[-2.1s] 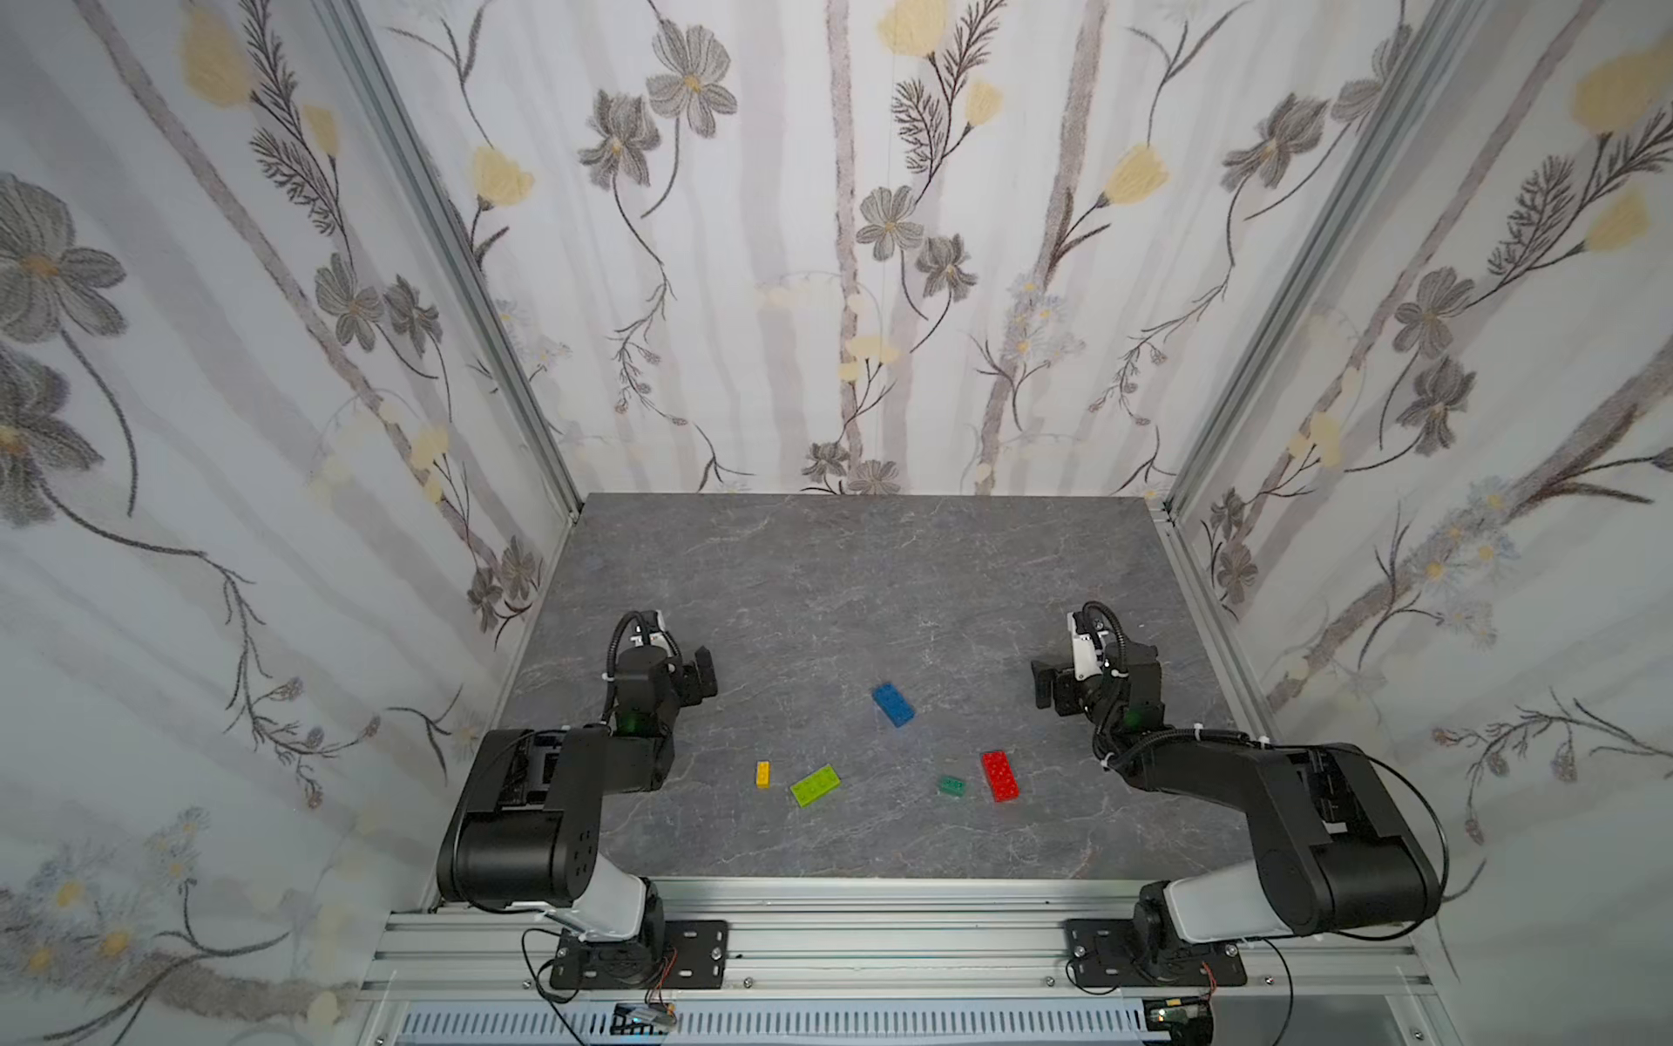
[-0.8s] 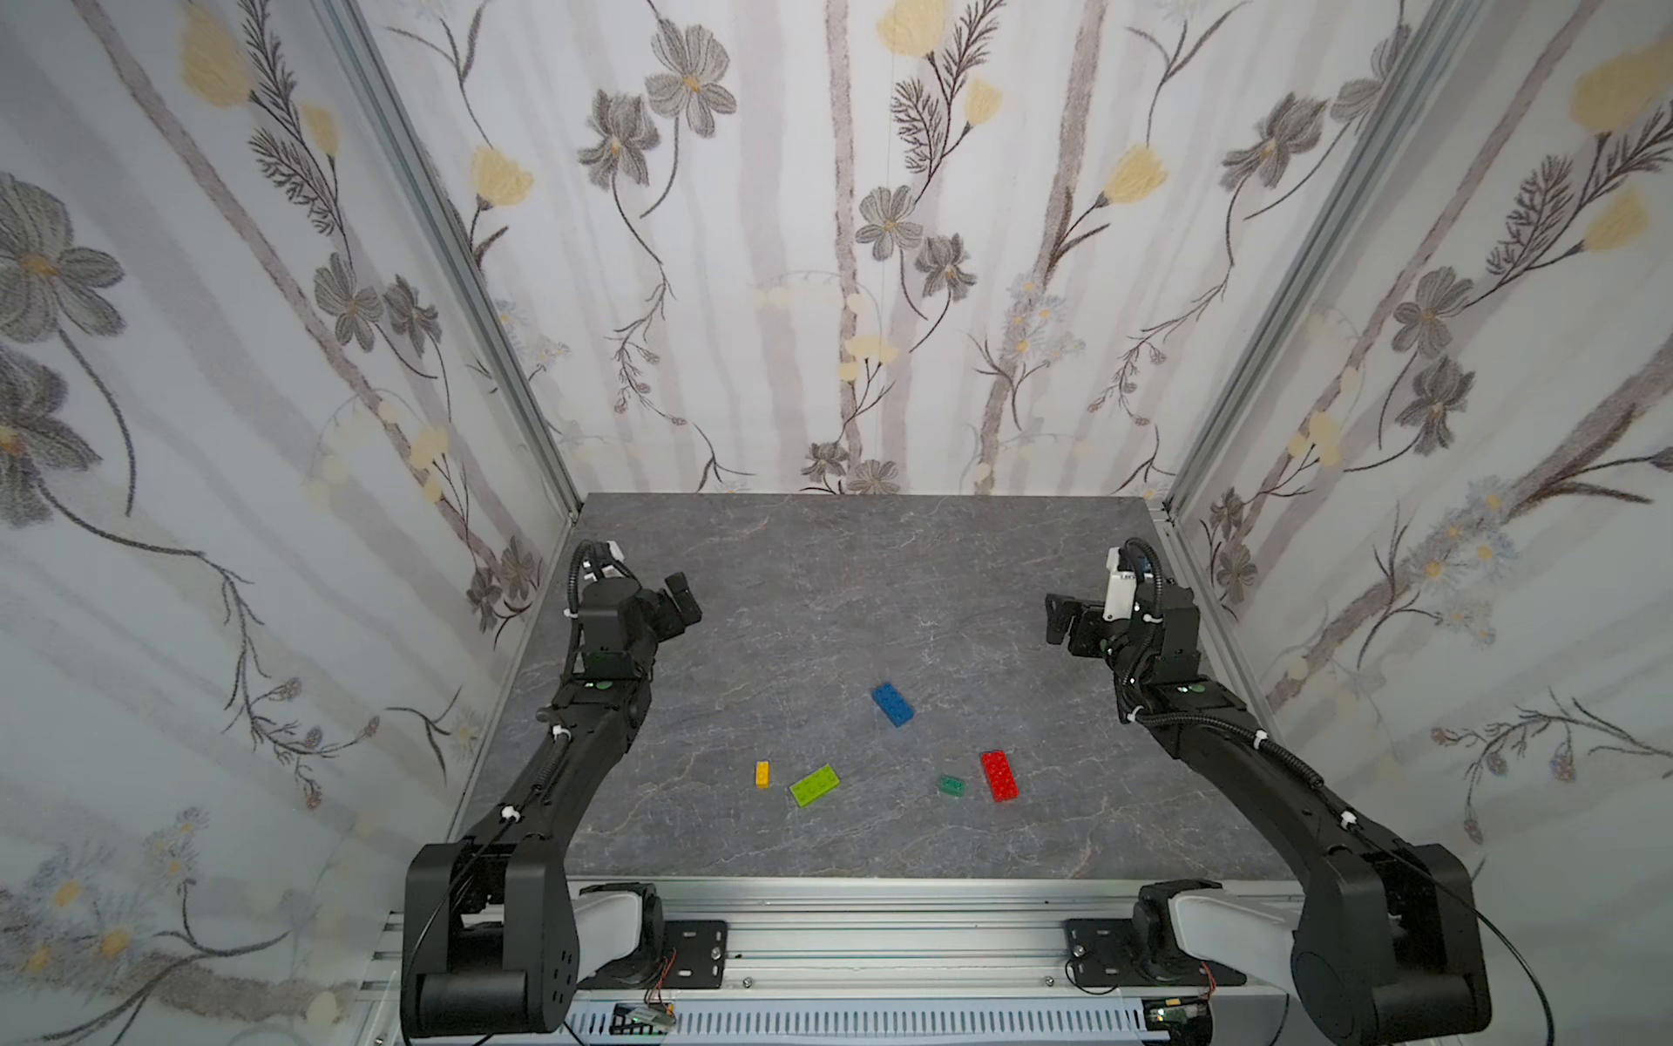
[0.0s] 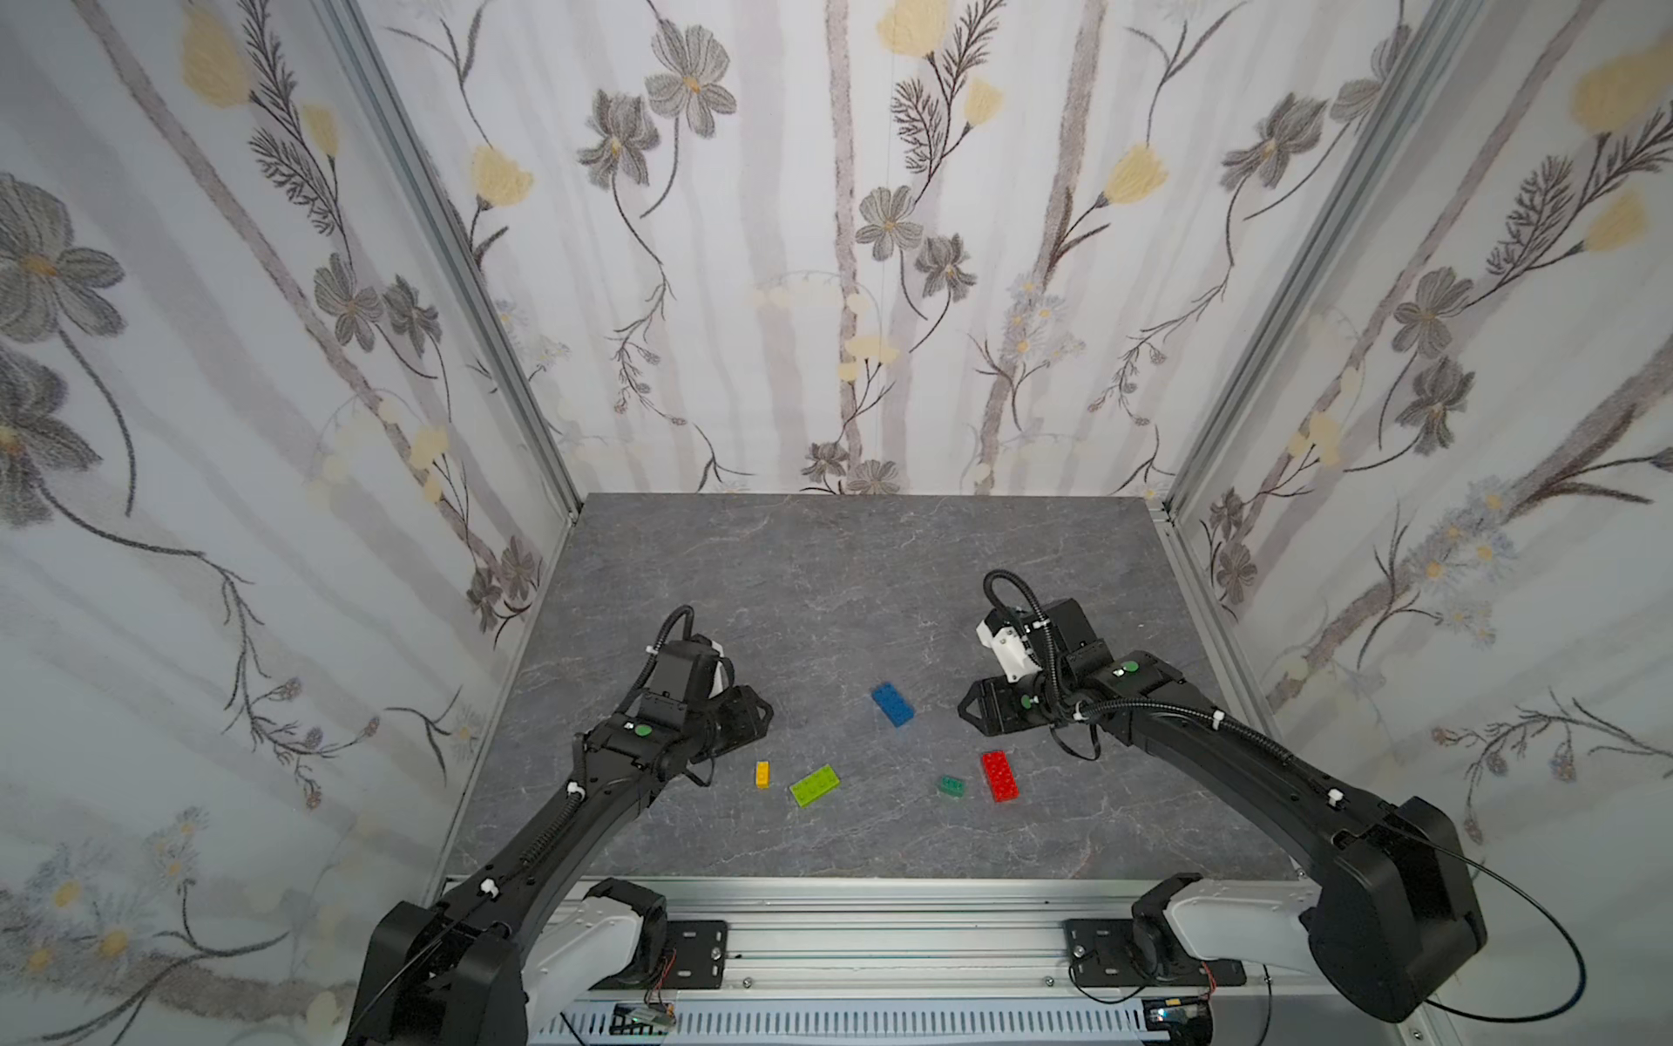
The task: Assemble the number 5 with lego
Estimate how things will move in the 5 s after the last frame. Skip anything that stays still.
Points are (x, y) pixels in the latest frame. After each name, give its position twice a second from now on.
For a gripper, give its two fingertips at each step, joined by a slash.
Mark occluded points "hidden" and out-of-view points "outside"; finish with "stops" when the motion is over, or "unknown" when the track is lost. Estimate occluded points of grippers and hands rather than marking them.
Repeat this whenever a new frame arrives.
robot's left gripper: (747, 722)/(771, 711) (771, 764)/(796, 755) (774, 798)/(797, 790) (778, 799)/(800, 790) (785, 782)/(807, 773) (788, 762)/(810, 753) (789, 750)/(811, 740) (821, 706)/(846, 697) (863, 670)/(892, 661) (860, 687)/(881, 684) (845, 709)/(873, 705)
robot's right gripper: (960, 711)/(993, 704) (949, 782)/(978, 764) (940, 794)/(963, 774) (944, 796)/(958, 784) (943, 786)/(950, 779) (895, 754)/(902, 750) (914, 729)/(922, 727) (922, 715)/(930, 714) (946, 727)/(955, 726) (945, 724)/(954, 724) (924, 708)/(932, 707)

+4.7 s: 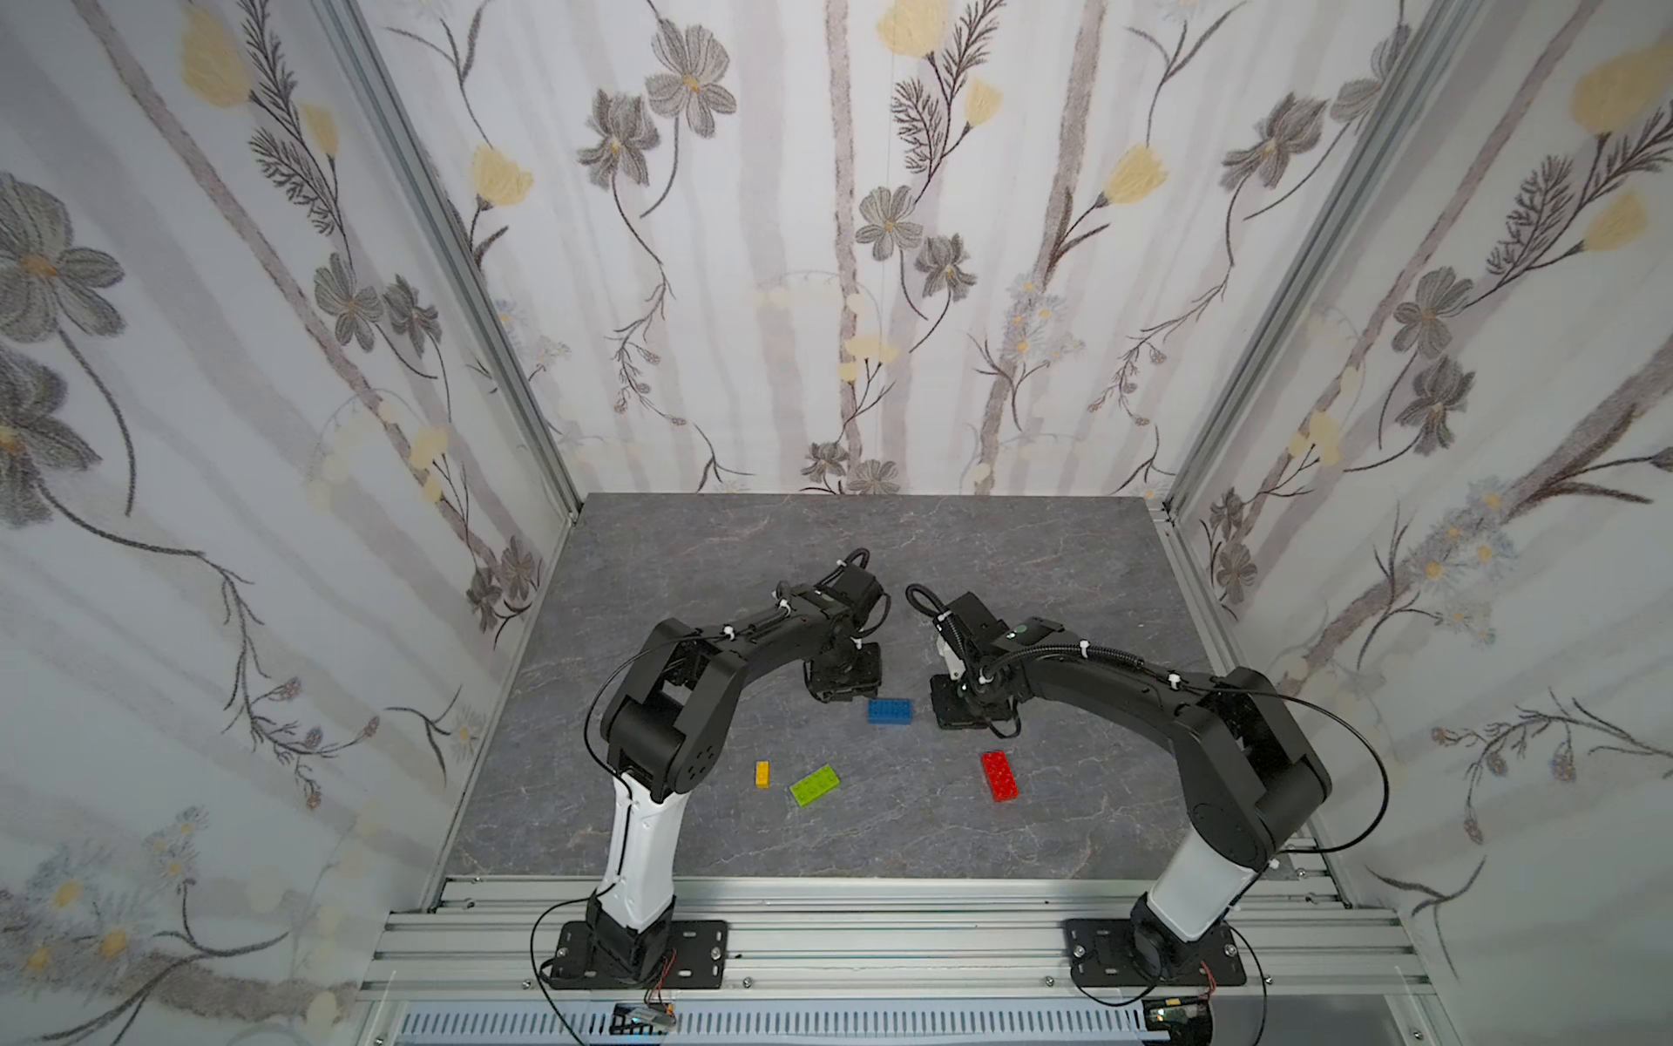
robot's left gripper: (856, 699)/(878, 696) (832, 707)/(862, 702) (809, 724)/(840, 718) (801, 732)/(831, 725) (801, 733)/(831, 725) (800, 735)/(830, 727) (800, 732)/(830, 724) (788, 732)/(820, 724) (736, 771)/(770, 757) (749, 781)/(775, 772) (755, 778)/(773, 773)
robot's right gripper: (941, 721)/(950, 720) (910, 705)/(918, 704) (908, 704)/(915, 703) (902, 707)/(909, 705) (910, 716)/(918, 714) (911, 723)/(919, 721) (901, 720)/(920, 716) (899, 706)/(924, 701) (879, 722)/(905, 714) (883, 735)/(908, 727) (885, 737)/(911, 730)

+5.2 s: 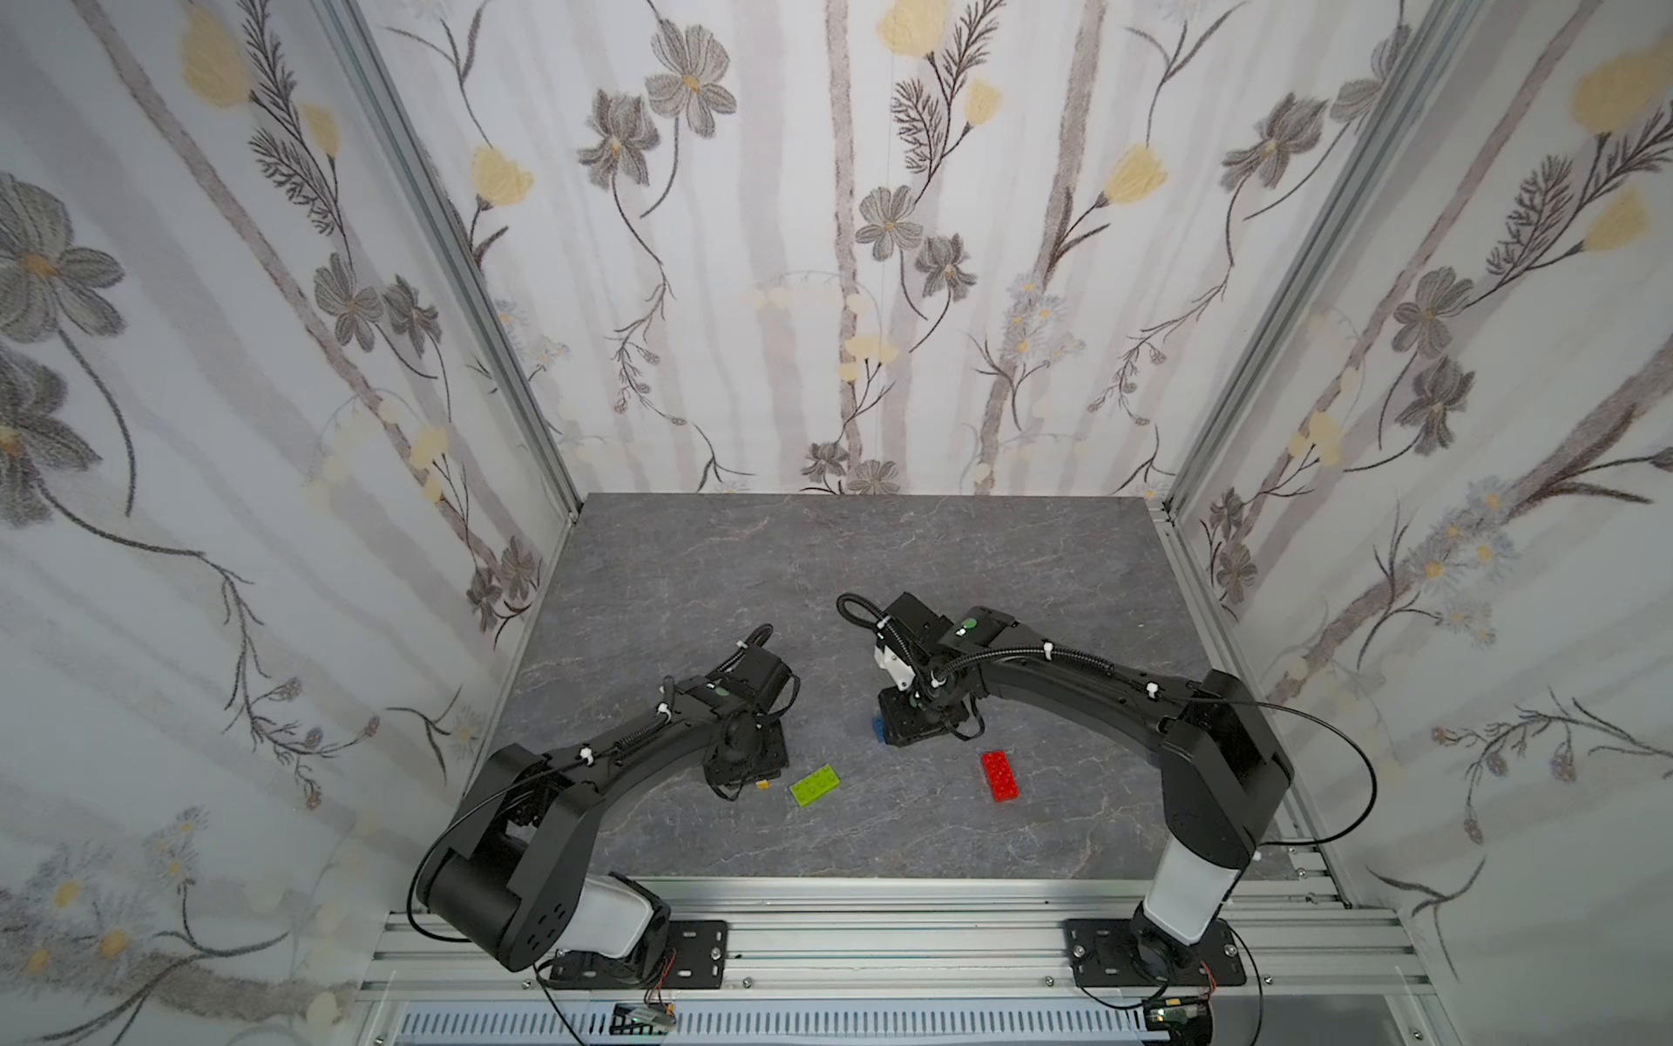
lime green lego brick: (816, 784) (816, 784) (816, 784) (814, 784) (811, 782) (799, 770) (790, 758) stops
robot's right gripper: (887, 739)/(912, 732) (880, 755)/(903, 751) (876, 766)/(898, 761) (840, 803)/(849, 799) (808, 810)/(817, 806) (804, 773)/(813, 771) (789, 785)/(799, 782) (785, 758)/(796, 756) (843, 738)/(855, 736) (865, 739)/(877, 738) (869, 734)/(882, 732)

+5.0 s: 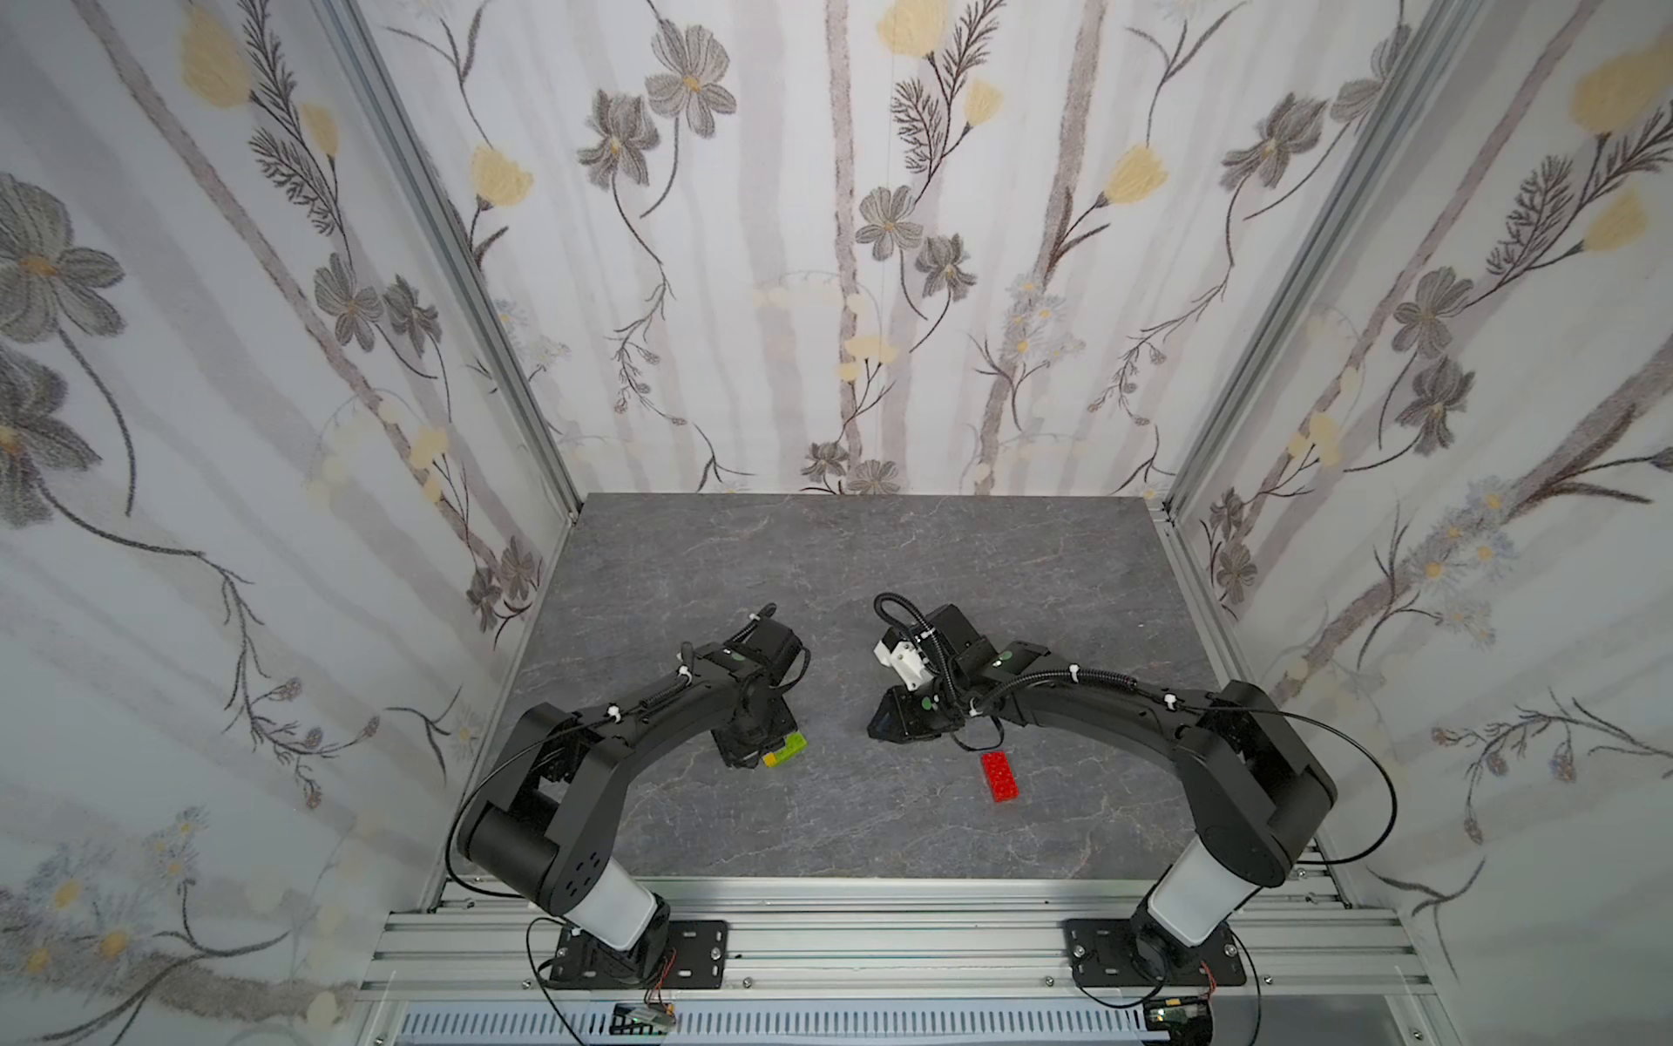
small yellow lego brick: (766, 756) hidden hidden hidden hidden hidden hidden (810, 724) (810, 724) (810, 724) hidden
lime green lego brick: (784, 751) (785, 752) (787, 753) (787, 753) (787, 755) (797, 737) (810, 727) (823, 725) stops
robot's left gripper: (763, 754)/(770, 750) (765, 755)/(773, 752) (762, 757)/(770, 753) (761, 760)/(768, 756) (757, 766)/(765, 763) (774, 738)/(782, 737) (789, 724)/(796, 723) (804, 717)/(824, 715) (808, 713)/(820, 711) (804, 720)/(818, 718) (787, 724)/(809, 721)
robot's right gripper: (870, 734)/(882, 732) (875, 736)/(887, 735) (882, 735)/(895, 734) (883, 736)/(895, 735) (886, 734)/(898, 733) (908, 715)/(922, 715) (933, 717)/(949, 716) (944, 722)/(966, 721) (963, 737)/(988, 736) (990, 761)/(1023, 757) (984, 768)/(1017, 762)

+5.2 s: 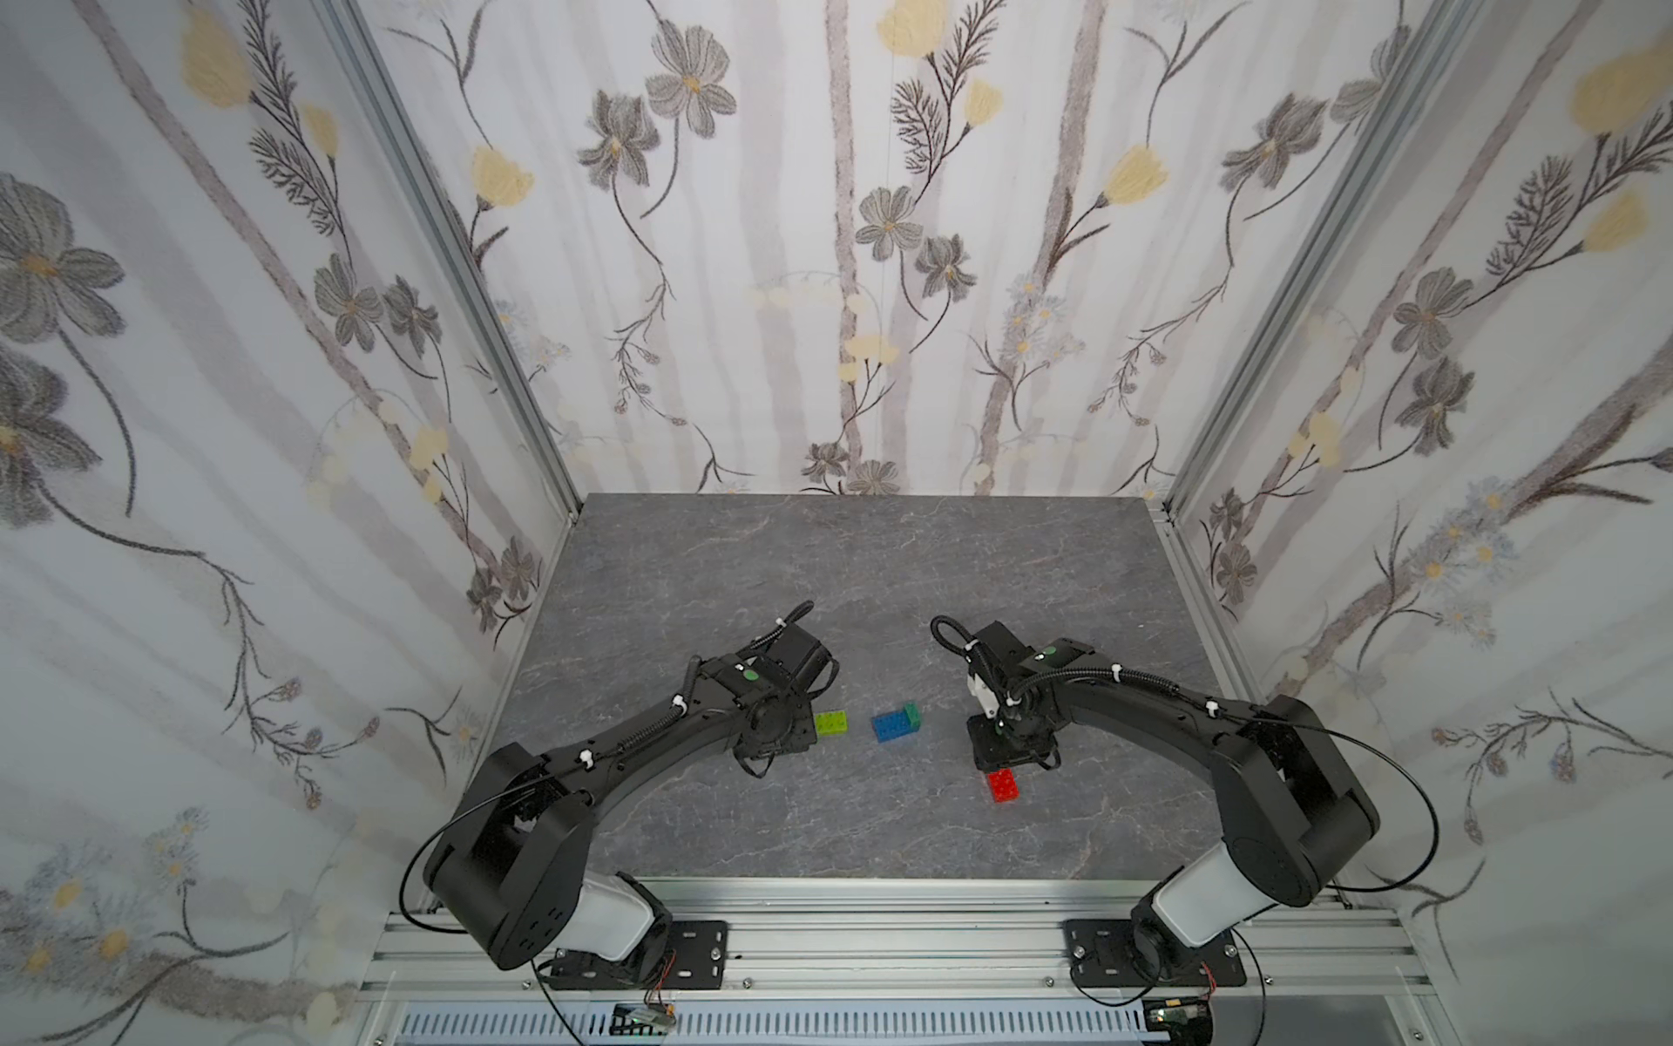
red lego brick: (999, 774) (993, 777) (993, 777) (976, 762) (952, 740) (928, 717) (905, 702) (873, 688) (858, 685) stops
robot's left gripper: (776, 742)/(797, 738) (772, 762)/(792, 757) (777, 770)/(795, 765) (781, 771)/(795, 768) (792, 733)/(804, 730) (795, 716)/(808, 714) (809, 698)/(823, 696) (762, 732)/(780, 727) (732, 764)/(751, 755) (728, 773)/(748, 765) (725, 781)/(745, 772)
robot's right gripper: (978, 765)/(1007, 758) (980, 768)/(1000, 764) (980, 769)/(998, 764) (970, 755)/(988, 750) (943, 727)/(959, 720) (903, 702)/(917, 693) (893, 691)/(906, 680) (854, 671)/(862, 657) (840, 689)/(845, 674) stops

